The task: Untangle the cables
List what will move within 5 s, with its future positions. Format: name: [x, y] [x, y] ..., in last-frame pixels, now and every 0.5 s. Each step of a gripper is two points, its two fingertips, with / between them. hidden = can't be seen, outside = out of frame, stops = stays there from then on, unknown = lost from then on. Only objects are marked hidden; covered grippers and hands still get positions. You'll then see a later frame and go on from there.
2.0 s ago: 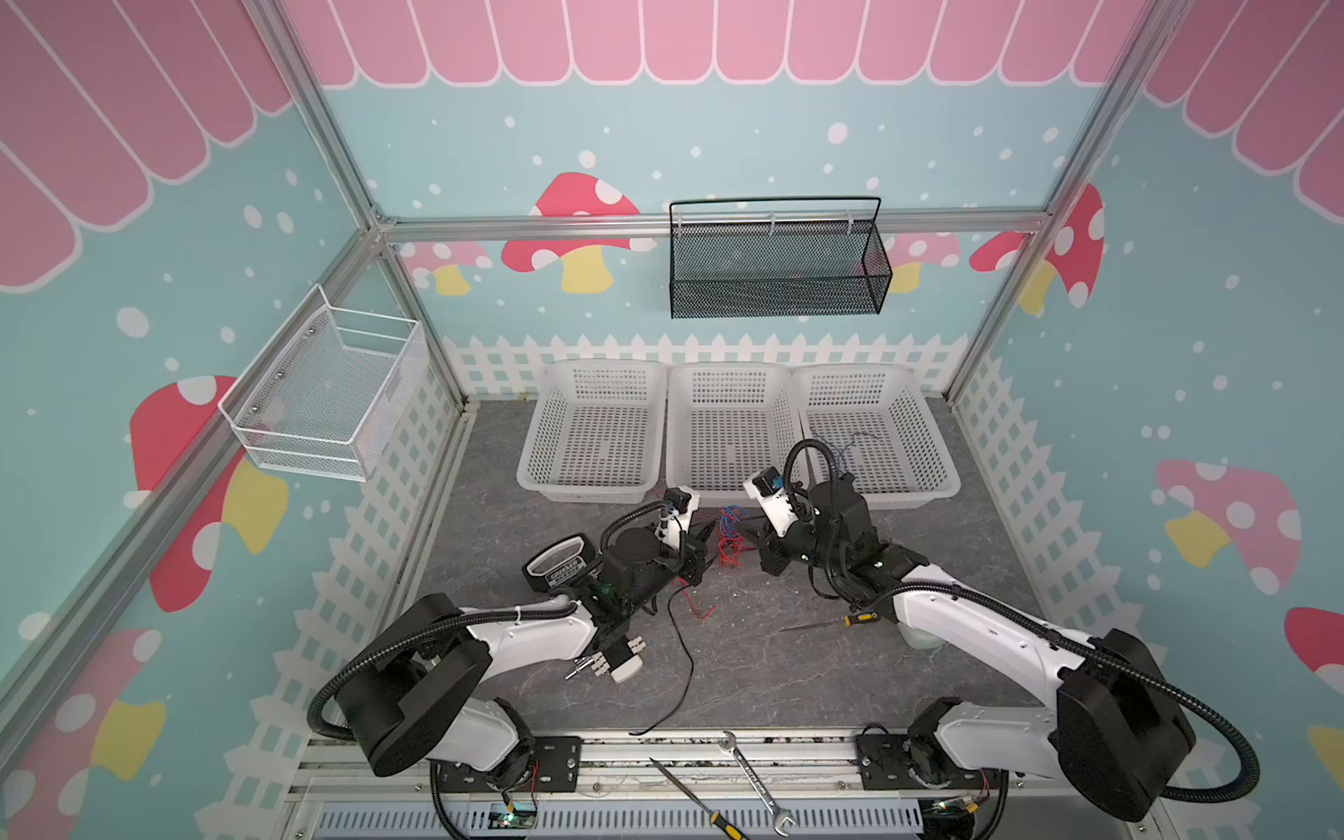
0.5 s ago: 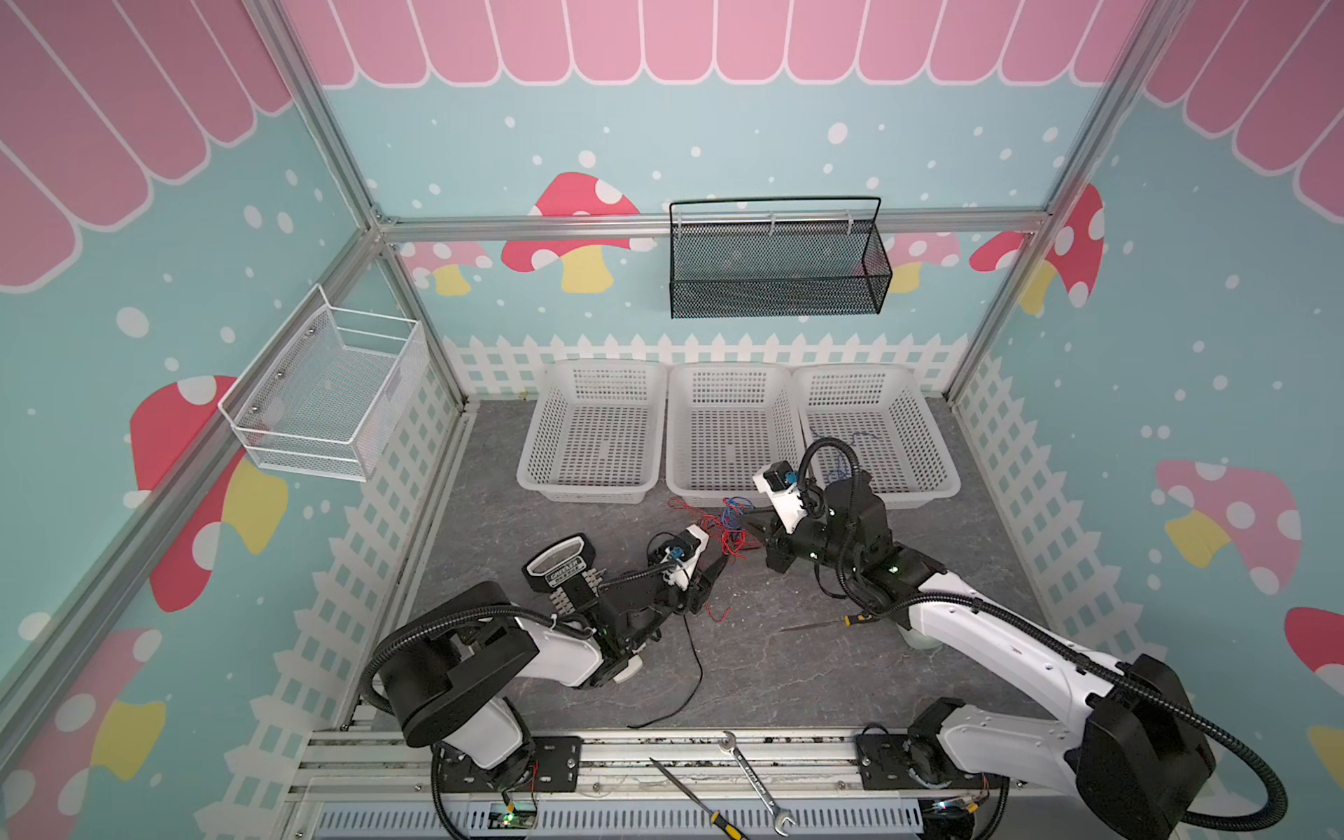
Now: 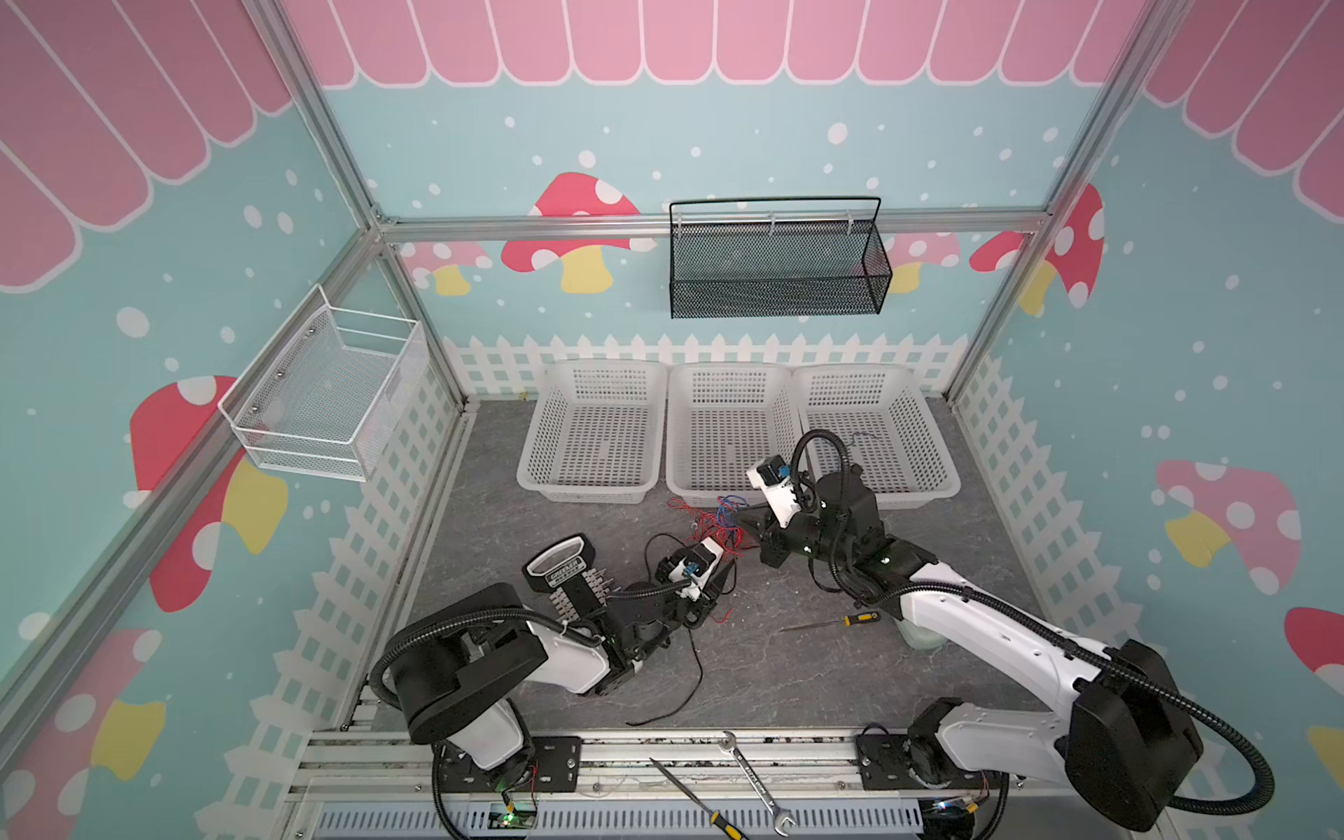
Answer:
black cable: [689, 622] [685, 622] [689, 614] [693, 605] [698, 599] [704, 596] [706, 594] [709, 593] [739, 586] [760, 574] [752, 583]
red cable: [720, 538] [716, 535] [723, 533] [729, 531] [735, 530] [737, 531] [737, 528] [737, 526] [754, 525] [767, 526] [755, 537]
blue cable: [729, 508] [722, 508] [730, 503] [737, 499] [742, 497] [744, 500] [748, 498] [753, 496] [771, 492] [783, 490] [764, 496]
robot's left gripper: [714, 541]/[735, 559] [712, 539]/[730, 552] [711, 535]/[728, 547] [720, 540]/[721, 541] [700, 545]/[703, 547] [712, 521]/[748, 547] [734, 529]/[749, 541] [729, 533]/[730, 534] [696, 529]/[697, 529] [665, 526]/[666, 527] [653, 535]/[655, 536]
robot's right gripper: [734, 515]/[735, 514] [727, 515]/[728, 514] [727, 513]/[727, 512] [728, 512]/[729, 511] [754, 494]/[755, 493] [745, 503]/[745, 502] [738, 508]/[739, 507] [752, 500]/[753, 499] [788, 489]/[789, 489] [799, 490]/[800, 490] [773, 494]/[774, 494]

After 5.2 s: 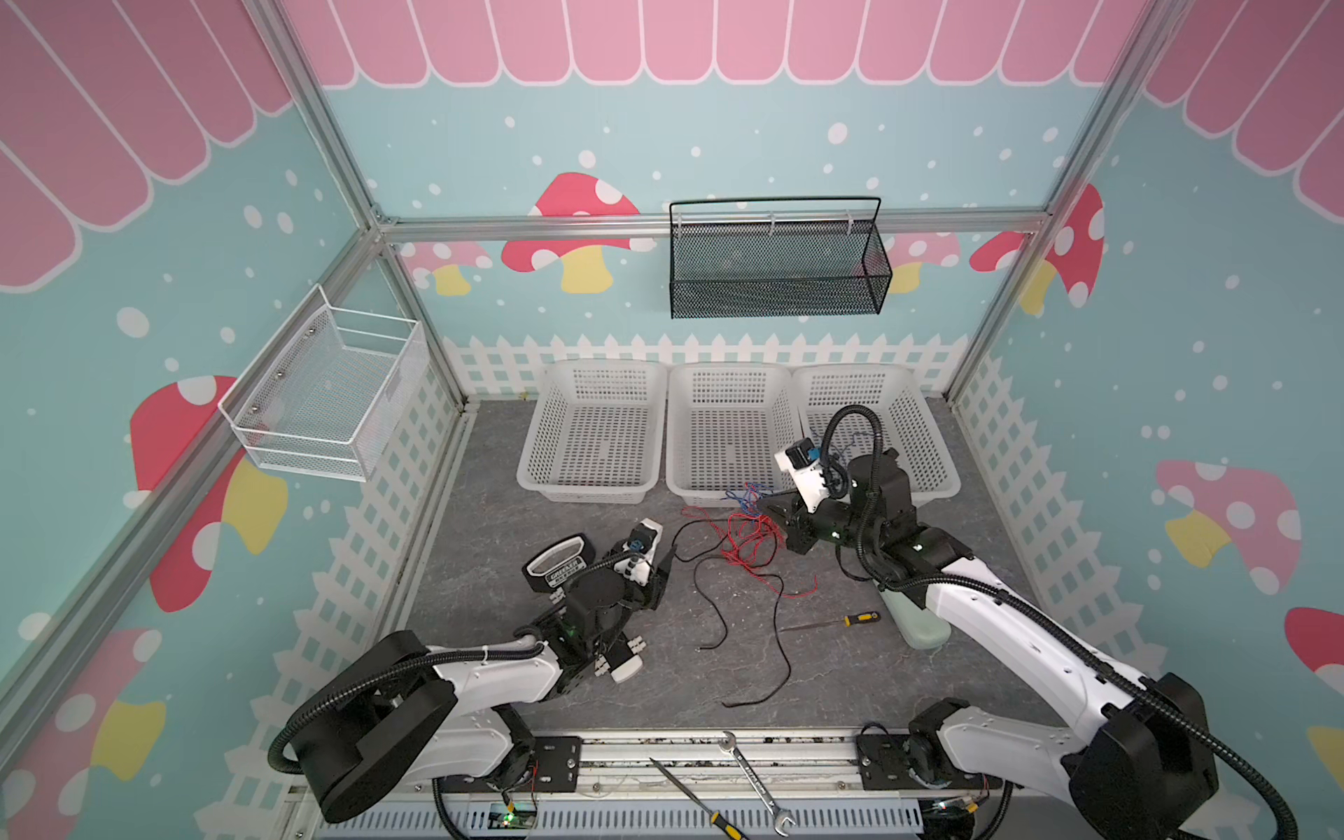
blue cable: [746, 500] [741, 504] [737, 510] [735, 510] [733, 510] [730, 511] [724, 512] [720, 512] [719, 511] [722, 515] [726, 521]
robot's left gripper: [648, 532]/[675, 547] [649, 517]/[686, 539] [692, 500]/[720, 522] [715, 504]/[734, 521] [730, 509]/[736, 514] [724, 510]/[725, 511] [728, 519]/[729, 520] [729, 519]/[730, 520] [728, 517]/[729, 518] [723, 513]/[724, 514] [711, 498]/[712, 499]
robot's right gripper: [759, 503]/[759, 502] [752, 510]/[753, 509] [747, 517]/[748, 515] [743, 519]/[744, 517] [740, 520]/[741, 517] [742, 519]/[753, 502] [754, 516]/[766, 503] [744, 526]/[752, 515] [745, 520]/[746, 519] [758, 518]/[759, 517] [763, 517]/[763, 516]

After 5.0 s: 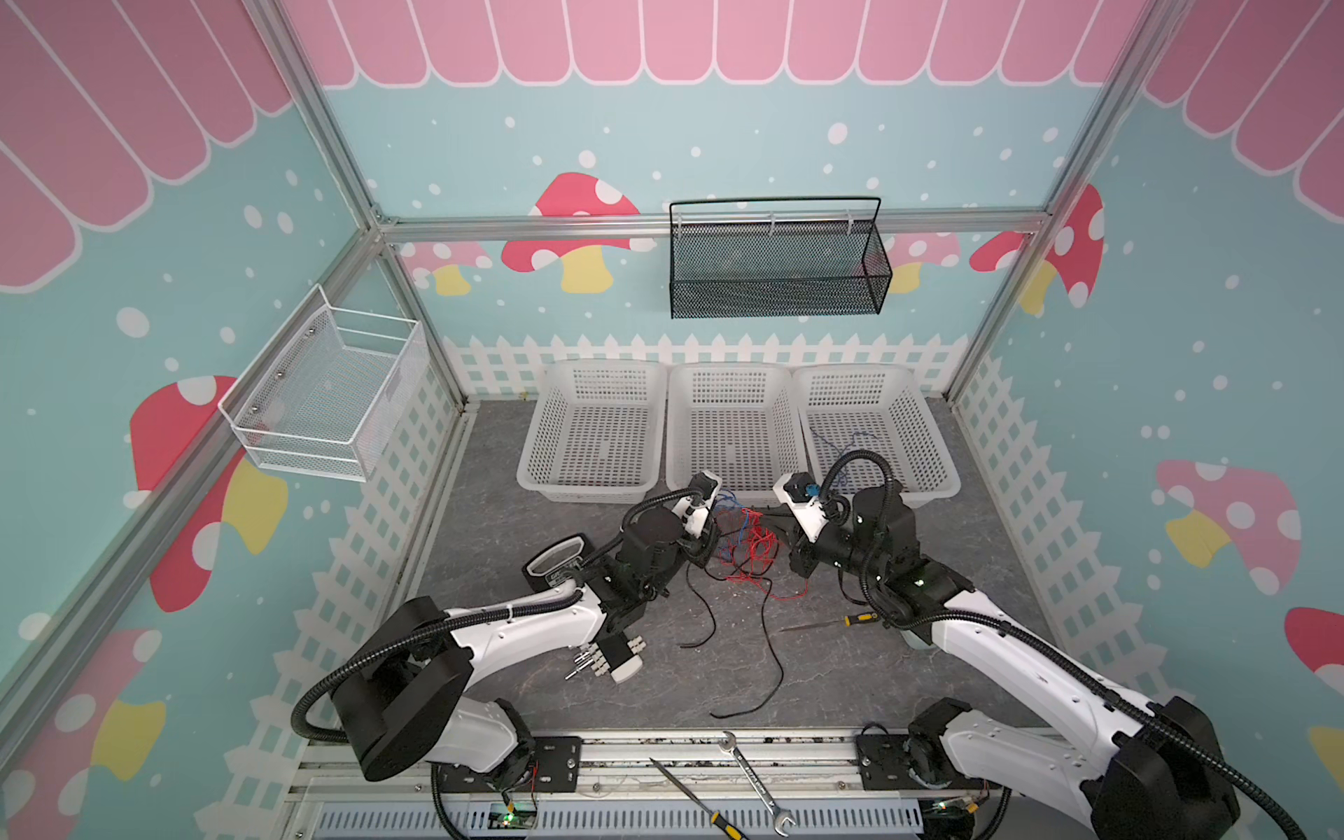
blue cable: [727, 521] [722, 523] [729, 546] [733, 556] [729, 556] [731, 558] [736, 560] [734, 558] [730, 554] [728, 551] [725, 538]
robot's left gripper: [711, 500]/[713, 501] [678, 474]/[679, 475] [631, 449]/[633, 449] [622, 459]/[632, 460] [655, 490]/[684, 508] [692, 507]/[713, 532] [716, 526]/[726, 541] [722, 523]/[723, 524] [718, 520]/[719, 521] [716, 518]/[717, 520] [699, 503]/[700, 504]

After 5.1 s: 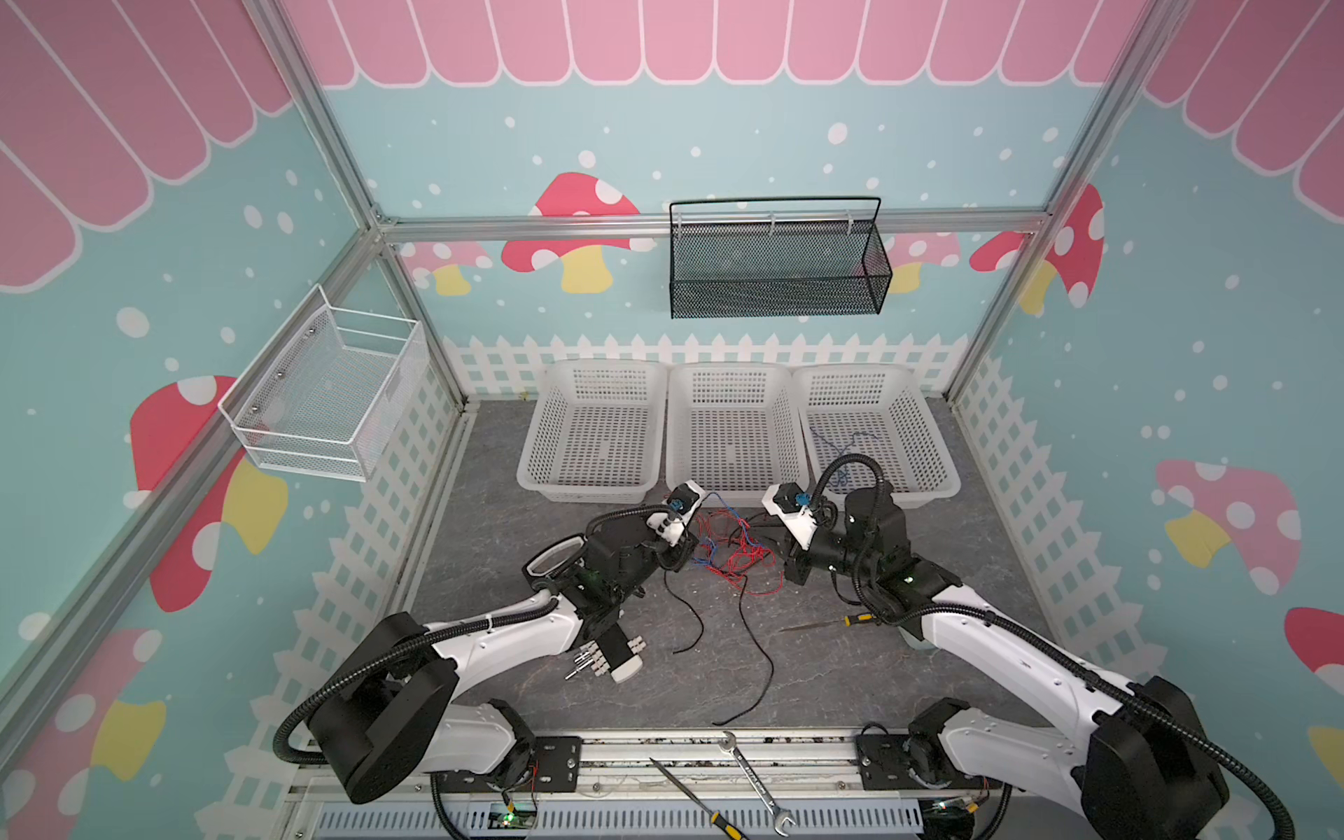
blue cable: [725, 535] [733, 519] [758, 479] [751, 482] [749, 481] [744, 481] [739, 481] [736, 481] [730, 481] stops
robot's left gripper: [696, 503]/[697, 504] [663, 485]/[665, 486] [590, 470]/[592, 470] [632, 486]/[650, 493] [702, 508]/[718, 523] [739, 533]/[754, 552] [747, 523]/[760, 536] [748, 530]/[749, 531] [722, 536]/[723, 538] stops
robot's right gripper: [750, 529]/[751, 528] [757, 525]/[757, 523] [766, 529]/[767, 528] [760, 530]/[761, 529] [752, 528]/[753, 526] [747, 512]/[748, 511] [746, 514]/[746, 513] [745, 517]/[749, 510] [750, 504]/[762, 489] [732, 516]/[739, 497] [726, 528]/[728, 514]

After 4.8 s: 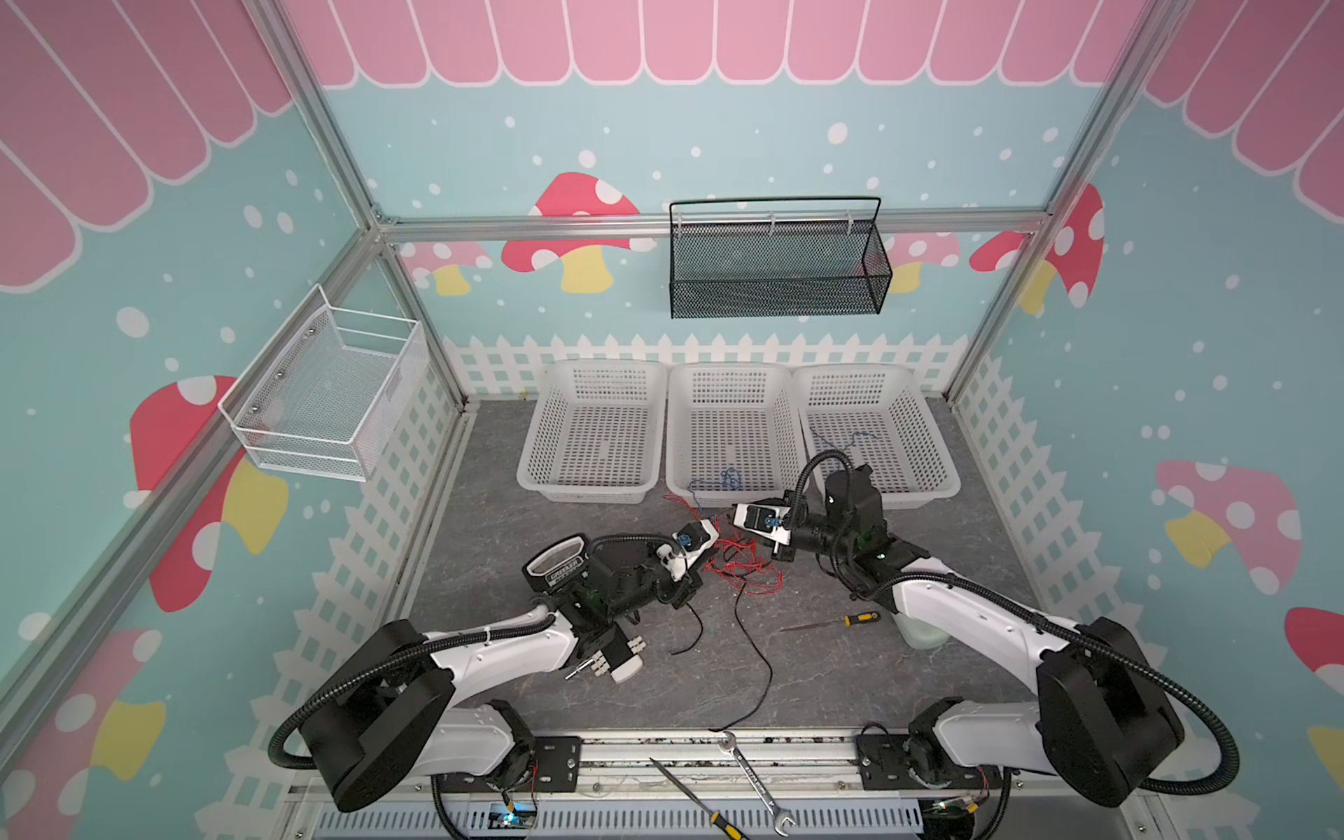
red cable: [735, 556] [735, 559] [735, 559] [733, 556] [726, 555] [722, 552] [721, 549] [719, 548] [717, 547] [710, 543] [701, 545]
blue cable: [725, 481] [720, 479] [720, 479] [722, 479] [736, 477] [758, 468] [808, 443] [837, 452] [853, 459] [866, 463] [878, 468]
robot's left gripper: [716, 548]/[717, 549] [720, 544]/[721, 546] [718, 546]/[719, 547] [714, 542]/[715, 543] [696, 530]/[697, 531] [692, 529]/[693, 530] [685, 522]/[686, 523] [681, 514]/[683, 515] [679, 514]/[681, 515] [672, 506]/[673, 506] [655, 510]/[656, 510]
robot's right gripper: [730, 522]/[734, 506] [719, 523]/[721, 508] [715, 522]/[716, 514] [717, 516]/[717, 514] [724, 511]/[725, 509] [739, 476]/[740, 474] [798, 391]/[799, 390] [875, 394]/[876, 393] [863, 434]/[874, 431] [848, 424]/[864, 419] [779, 499]/[792, 491]

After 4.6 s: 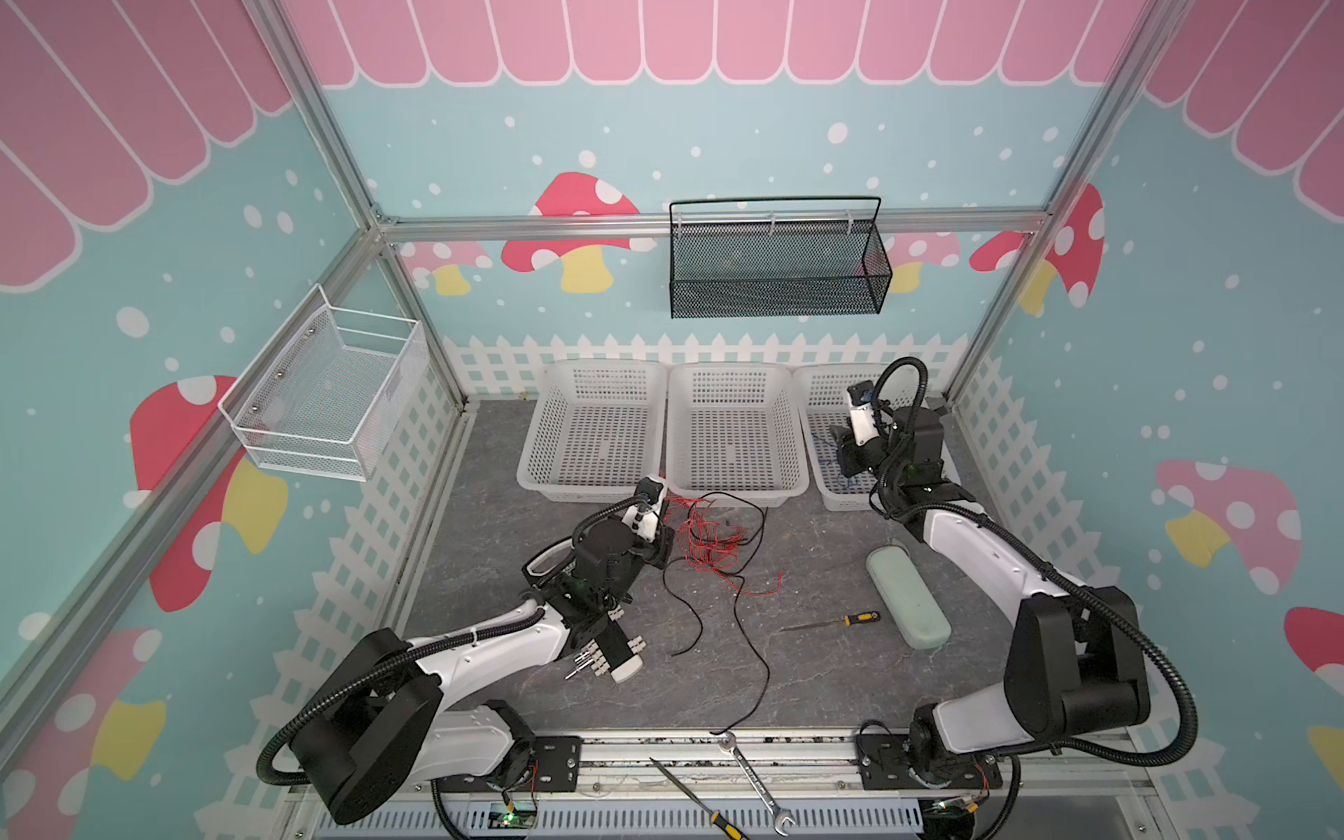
black cable: [727, 586] [723, 586] [722, 586] [722, 586] [733, 571] [750, 555] [753, 550] [752, 536] [750, 529] [751, 518] [763, 502]
red cable: [708, 542] [699, 546] [697, 546] [697, 546] [706, 541] [720, 539] [736, 552] [734, 553] [734, 556] [733, 552] [717, 554]
robot's left gripper: [665, 502]/[667, 502] [650, 513]/[651, 514] [648, 519]/[650, 519] [647, 520]/[648, 521] [643, 522]/[644, 523] [648, 525]/[650, 526] [679, 549]/[680, 549] [673, 535]/[696, 554] [713, 525]/[732, 548] [728, 529]/[730, 531] [698, 535]/[699, 536]
robot's right gripper: [831, 428]/[847, 422] [780, 514]/[793, 507] [771, 530]/[783, 524] [764, 524]/[766, 523] [775, 497]/[776, 496] [778, 472]/[779, 471] [773, 464]/[774, 462] [767, 452]/[768, 451] [761, 453]/[761, 451] [769, 438]/[770, 437] [819, 421]/[821, 421]

